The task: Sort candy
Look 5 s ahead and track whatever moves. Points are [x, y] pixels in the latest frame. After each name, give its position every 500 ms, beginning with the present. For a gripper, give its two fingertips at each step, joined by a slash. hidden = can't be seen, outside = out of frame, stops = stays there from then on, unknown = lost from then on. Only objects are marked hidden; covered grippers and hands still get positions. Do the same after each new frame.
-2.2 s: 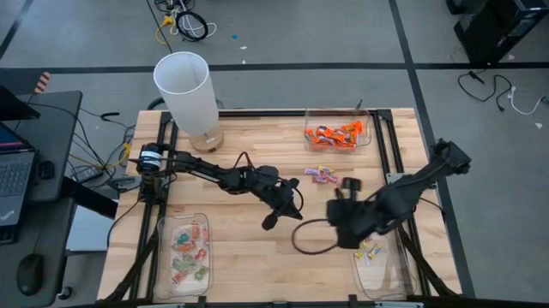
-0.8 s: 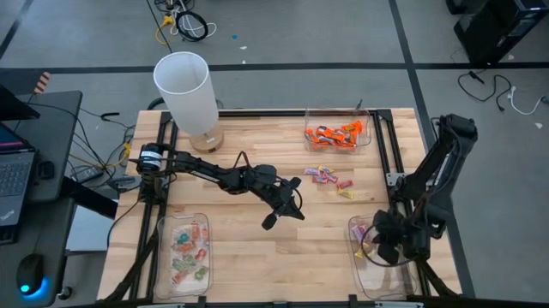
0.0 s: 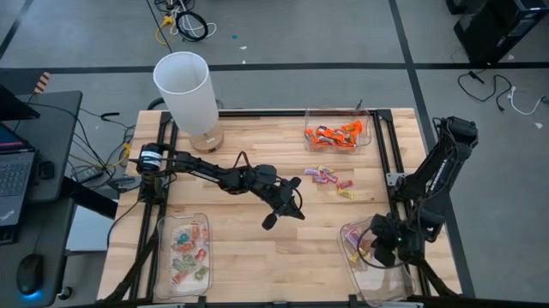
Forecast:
robot's left gripper: [303, 219]/[303, 219] [303, 219]/[303, 219] [304, 218]/[304, 218] [304, 218]/[304, 218] [313, 186]/[313, 186] [307, 177]/[307, 177] [299, 184]/[299, 184] [279, 185]/[279, 185] [267, 186]/[267, 186] [254, 180]/[254, 180] [253, 179]/[253, 180]
robot's right gripper: [372, 246]/[373, 245] [374, 247]/[375, 243] [377, 224]/[377, 223] [386, 220]/[387, 219] [380, 213]/[380, 213] [365, 180]/[365, 180] [354, 162]/[354, 162] [342, 168]/[342, 168] [342, 176]/[342, 176] [346, 184]/[346, 184] [339, 186]/[339, 186]

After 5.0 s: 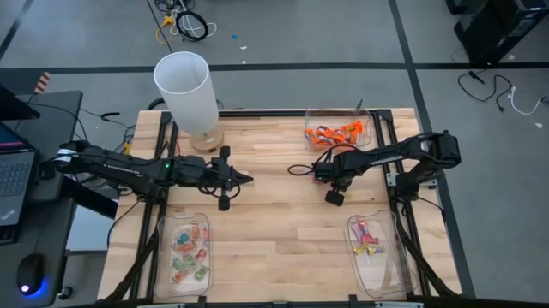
robot's right gripper: [339, 186]/[339, 186] [328, 180]/[328, 180] [345, 188]/[345, 188] [343, 192]/[343, 192] [342, 194]/[342, 194] [339, 191]/[339, 191] [347, 195]/[347, 195] [332, 194]/[332, 194] [349, 195]/[349, 195] stops

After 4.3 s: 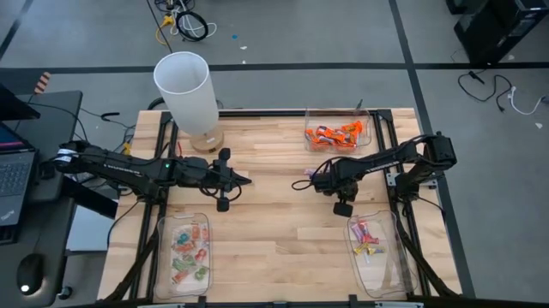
robot's right gripper: [349, 198]/[349, 198] [347, 199]/[347, 199] [355, 200]/[355, 200] [348, 201]/[348, 201] [343, 202]/[343, 202] [334, 191]/[334, 189] [333, 192]/[333, 183] [333, 193]/[333, 186] [333, 192]/[333, 191] [332, 190]/[332, 190] [334, 196]/[334, 195]

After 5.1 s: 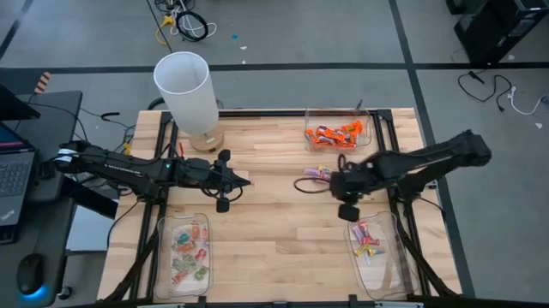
robot's left gripper: [250, 183]/[250, 183] [250, 183]/[250, 183] [253, 184]/[253, 184] [255, 186]/[255, 187] [256, 186]/[256, 187] [263, 186]/[263, 186] [296, 196]/[296, 196] [322, 194]/[322, 194] [334, 202]/[334, 202] [337, 203]/[337, 203] [336, 207]/[336, 207]
robot's right gripper: [339, 199]/[339, 199] [367, 225]/[367, 224] [376, 236]/[376, 235] [375, 233]/[376, 232] [375, 233]/[376, 231] [370, 236]/[372, 231] [364, 211]/[365, 208] [360, 200]/[360, 200] [364, 193]/[364, 193] [364, 190]/[364, 190] [362, 183]/[362, 183]

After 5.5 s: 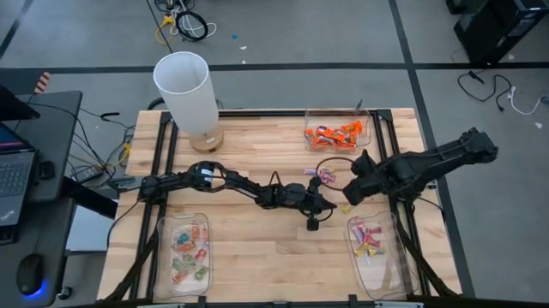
robot's left gripper: [336, 207]/[336, 207] [330, 206]/[330, 206] [326, 208]/[326, 209] [326, 205]/[326, 205] [326, 205]/[326, 205] [325, 204]/[325, 204] [325, 203]/[325, 203] [326, 198]/[326, 199] [329, 191]/[329, 201] stops
robot's right gripper: [360, 183]/[360, 183] [357, 189]/[357, 189] [360, 197]/[360, 197] [354, 195]/[354, 195] [355, 204]/[355, 204] [360, 207]/[360, 207] [339, 202]/[339, 202] [333, 185]/[333, 185] [335, 182]/[335, 182] [330, 177]/[330, 177] [327, 178]/[327, 178]

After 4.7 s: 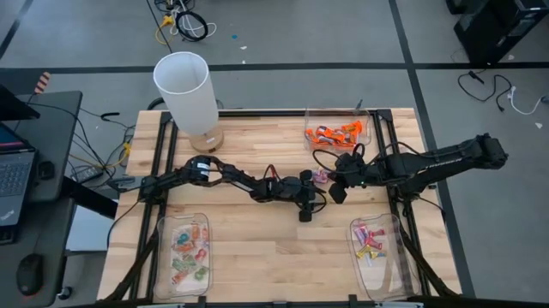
robot's left gripper: [326, 192]/[326, 203] [326, 194]/[325, 204] [326, 192]/[326, 202] [326, 192]/[326, 202] [326, 195]/[326, 200] [325, 197]/[325, 197] [326, 197]/[326, 197] [325, 197]/[325, 197] [318, 194]/[318, 194] [320, 191]/[320, 191] [320, 189]/[320, 190]
robot's right gripper: [328, 177]/[328, 177] [326, 179]/[326, 179] [325, 181]/[325, 181] [324, 182]/[324, 182] [324, 182]/[324, 182] [324, 182]/[324, 182] [324, 182]/[324, 182] [329, 177]/[329, 177] [329, 185]/[330, 184] [325, 197]/[329, 188] [319, 197]/[324, 187]

